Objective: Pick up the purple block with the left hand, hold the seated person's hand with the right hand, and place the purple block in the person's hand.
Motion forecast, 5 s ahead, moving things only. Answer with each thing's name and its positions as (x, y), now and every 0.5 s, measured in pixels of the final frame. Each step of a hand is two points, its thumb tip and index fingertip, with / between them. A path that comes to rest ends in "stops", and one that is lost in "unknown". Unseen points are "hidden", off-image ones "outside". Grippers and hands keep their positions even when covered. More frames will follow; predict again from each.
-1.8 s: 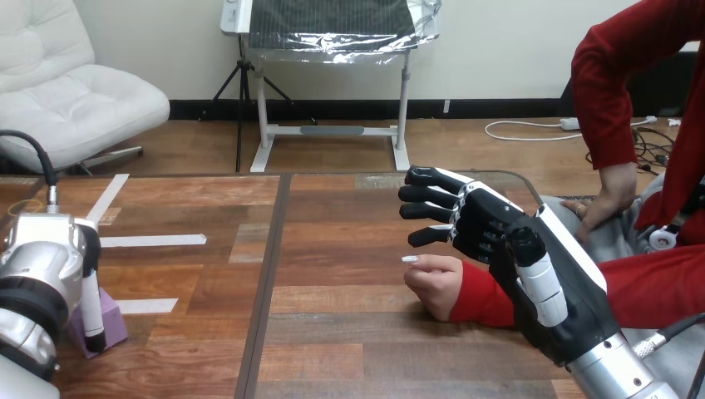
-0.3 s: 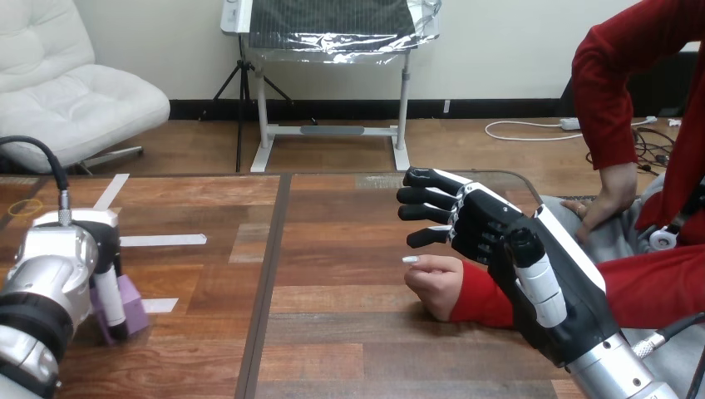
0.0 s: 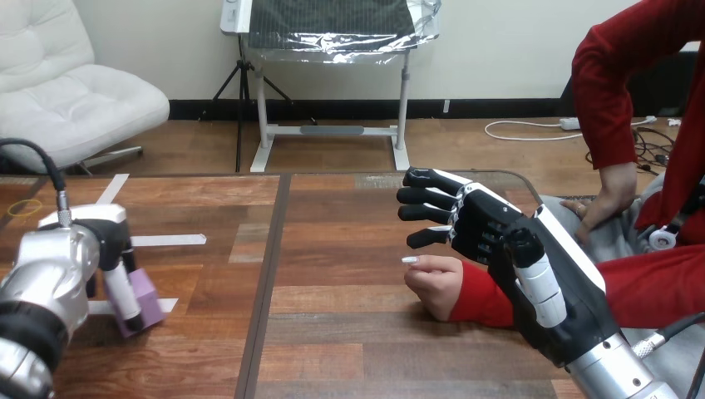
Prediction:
purple block: (134, 302) (161, 295) (189, 288) (213, 255) (236, 222) (253, 204) (254, 218) (255, 226) stops
left robot hand: (134, 327)/(130, 268) (163, 320)/(156, 265) (188, 314)/(178, 259) (217, 283)/(200, 229) (244, 251)/(222, 197) (263, 232)/(238, 179) (266, 246)/(241, 193) (266, 254)/(241, 201) stops
right robot hand: (514, 235)/(408, 175) (510, 236)/(407, 177) (495, 239)/(402, 186) (481, 244)/(412, 190) (470, 247)/(425, 190) (469, 242)/(443, 176) (477, 227)/(465, 148) (483, 216)/(484, 123) (493, 209)/(505, 105) (497, 220)/(507, 114) (497, 246)/(503, 140)
human hand on the right: (578, 239)/(563, 204) (578, 239)/(563, 204) (578, 239)/(563, 204) (579, 238)/(563, 203) (580, 234)/(563, 203) (588, 226)/(569, 203) (612, 213)/(595, 203) (632, 204)/(618, 198) outside (595, 222)/(556, 199) (595, 224)/(554, 200)

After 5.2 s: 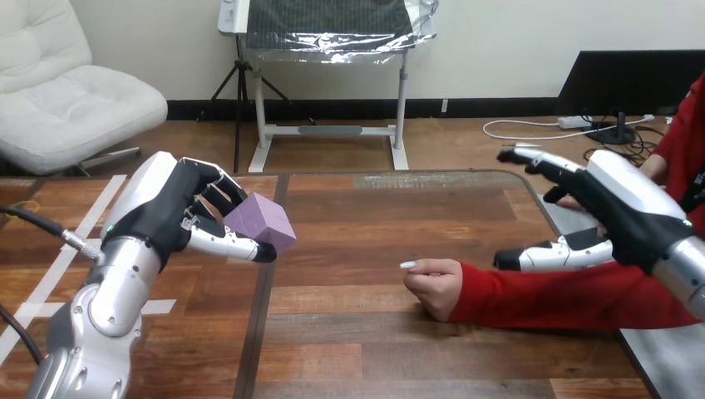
right robot hand: (497, 260)/(499, 155) (497, 272)/(495, 171) (496, 289)/(487, 193) (499, 304)/(485, 211) (505, 323)/(488, 234) (513, 335)/(492, 250) (521, 347)/(496, 266) (515, 341)/(494, 264) (508, 335)/(492, 260) (498, 329)/(491, 255) (491, 323)/(490, 252)
human hand on the left: (402, 265)/(410, 284) (402, 266)/(410, 284) (402, 266)/(410, 284) (402, 267)/(410, 285) (402, 267)/(410, 286) (400, 267)/(408, 286) (398, 268)/(407, 287) (394, 268)/(404, 287) (389, 269)/(400, 287) (383, 273)/(396, 289) (377, 275)/(392, 290)

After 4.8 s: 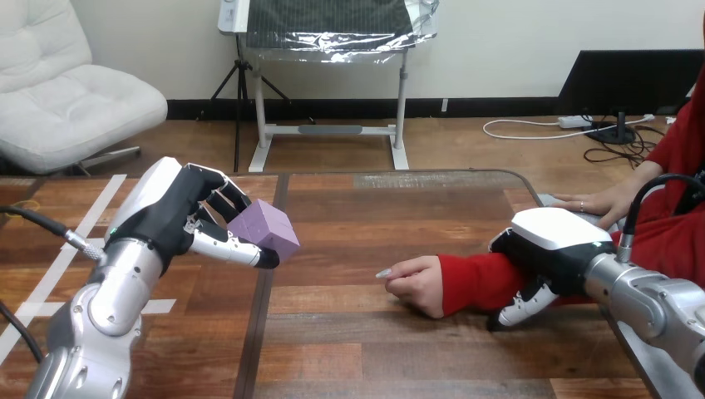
purple block: (263, 231) (263, 231) (264, 231) (264, 231) (262, 229) (261, 231) (266, 229) (270, 225) (277, 218) (285, 213) (305, 203)
left robot hand: (274, 260)/(251, 205) (275, 260)/(251, 205) (277, 260)/(252, 205) (276, 260)/(252, 205) (274, 258)/(250, 203) (272, 260)/(247, 206) (277, 256)/(251, 204) (283, 250)/(256, 201) (290, 242)/(263, 195) (298, 237)/(271, 191) (317, 227)/(288, 181)
right robot hand: (491, 324)/(490, 252) (491, 321)/(490, 253) (491, 322)/(494, 255) (490, 320)/(495, 255) (486, 315)/(496, 252) (485, 304)/(498, 244) (481, 288)/(495, 226) (476, 274)/(491, 211) (473, 268)/(487, 205) (470, 266)/(484, 203) (465, 264)/(483, 202)
human hand on the left: (378, 276)/(392, 290) (376, 274)/(391, 290) (379, 270)/(392, 288) (381, 268)/(393, 285) (381, 266)/(393, 284) (380, 257)/(388, 277) (381, 217)/(363, 267) (381, 185)/(343, 258) (378, 178)/(338, 255) (374, 176)/(335, 254) (372, 170)/(335, 252)

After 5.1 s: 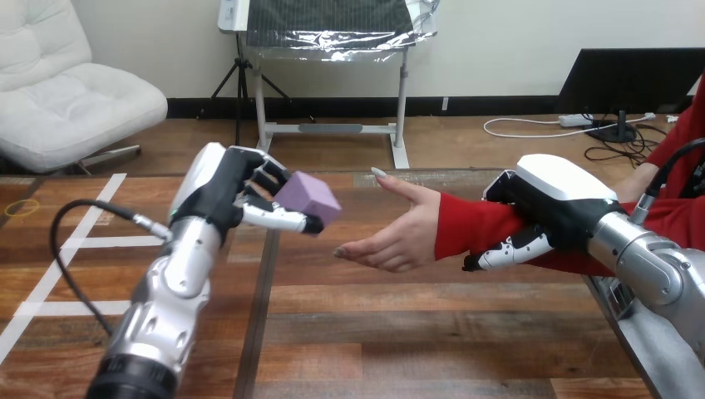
purple block: (307, 202) (334, 195) (352, 193) (364, 192) (364, 193) (364, 194) (365, 196) (366, 199) (365, 204) (364, 209) (363, 215)
left robot hand: (319, 226)/(291, 180) (345, 218)/(317, 172) (366, 215)/(339, 169) (379, 213)/(353, 168) (379, 214)/(354, 169) (380, 215)/(354, 170) (380, 217)/(356, 172) (383, 217)/(359, 172) (385, 208)/(363, 171) (380, 191)/(364, 170) (376, 174)/(366, 170)
right robot hand: (465, 263)/(483, 202) (460, 261)/(478, 199) (451, 259)/(469, 197) (445, 258)/(463, 196) (443, 259)/(460, 197) (440, 261)/(458, 198) (438, 262)/(456, 199) (437, 264)/(455, 200) (437, 268)/(451, 203) (435, 275)/(445, 205) (433, 282)/(439, 207)
human hand on the left: (372, 170)/(335, 251) (368, 165)/(332, 248) (364, 160)/(341, 234) (361, 157)/(347, 226) (361, 158)/(349, 227) (361, 158)/(350, 228) (361, 159)/(351, 229) (361, 162)/(351, 231) (362, 168)/(351, 234) (363, 175)/(351, 238) (363, 182)/(350, 241)

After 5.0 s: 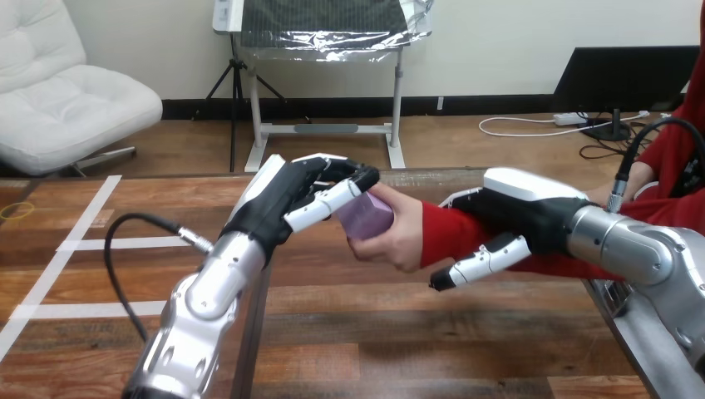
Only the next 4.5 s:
purple block: (363, 215) (369, 233) (377, 244) (385, 251) (399, 260) (411, 252) stops
left robot hand: (376, 174)/(366, 170) (361, 182)/(354, 176) (355, 187)/(348, 177) (355, 200)/(351, 183) (356, 227)/(349, 199) (353, 231)/(347, 203) (349, 215)/(344, 188) (347, 197)/(345, 170) (302, 162)/(312, 129) (272, 169)/(302, 119)
right robot hand: (433, 282)/(439, 207) (447, 303)/(439, 224) (455, 298)/(449, 222) (454, 257)/(467, 194) (456, 195)/(473, 146) (458, 168)/(459, 111) (470, 174)/(441, 112) (483, 207)/(427, 142) (480, 225)/(410, 165) (468, 231)/(400, 173)
human hand on the left: (363, 182)/(350, 241) (362, 198)/(357, 262) (367, 209)/(364, 275) (376, 217)/(371, 280) (398, 229)/(383, 286) (416, 218)/(390, 277) (417, 218)/(391, 276) (418, 218)/(391, 276) (419, 222)/(392, 277) (420, 224)/(392, 277)
human hand on the right: outside (587, 224)/(540, 197) (586, 226)/(540, 199) (585, 229)/(541, 202) (583, 232)/(543, 205) (582, 234)/(544, 206) stops

